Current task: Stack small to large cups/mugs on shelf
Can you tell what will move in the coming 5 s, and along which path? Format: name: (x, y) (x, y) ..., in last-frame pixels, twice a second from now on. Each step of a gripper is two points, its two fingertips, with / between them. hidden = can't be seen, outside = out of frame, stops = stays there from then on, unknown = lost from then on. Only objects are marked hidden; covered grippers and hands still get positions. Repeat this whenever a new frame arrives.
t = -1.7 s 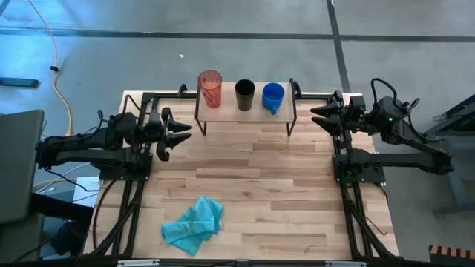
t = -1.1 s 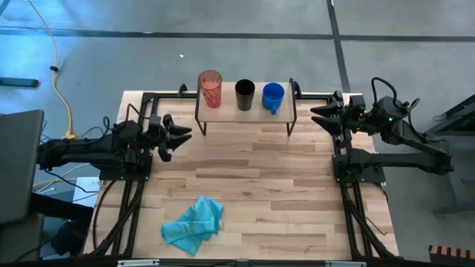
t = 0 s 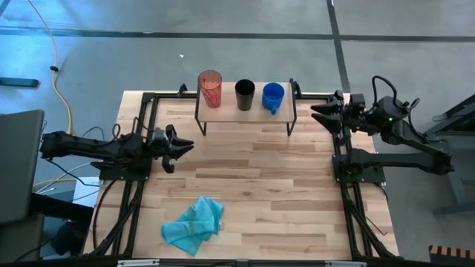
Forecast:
robot's left gripper: (194, 142)/(194, 146) (195, 148)/(196, 151) (196, 149)/(196, 151) (195, 147)/(195, 148) (189, 151)/(189, 153) (177, 150)/(176, 152) (178, 147)/(177, 149) (182, 153)/(182, 154) (182, 152)/(182, 153) (180, 149)/(180, 151) (180, 148)/(179, 150)
robot's right gripper: (311, 115)/(310, 108) (311, 111)/(310, 105) (310, 112)/(309, 106) (304, 124)/(305, 119) (307, 129)/(307, 121) (323, 133)/(322, 125) (323, 133)/(322, 125) (323, 133)/(322, 125) (323, 133)/(322, 125) (325, 142)/(324, 134) (326, 134)/(325, 126)

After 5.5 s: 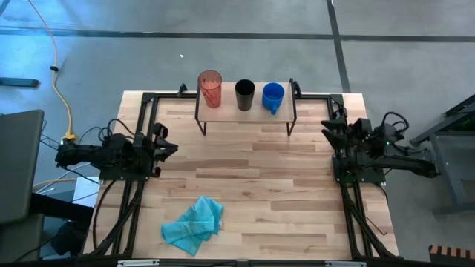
robot's right gripper: (322, 130)/(321, 122) (314, 131)/(314, 124) (319, 144)/(318, 137) (321, 152)/(321, 143) (321, 157)/(321, 148) (336, 151)/(334, 142) (313, 153)/(311, 145) (307, 153)/(307, 146) (303, 154)/(302, 146) (302, 161)/(300, 154) (301, 162)/(299, 156)

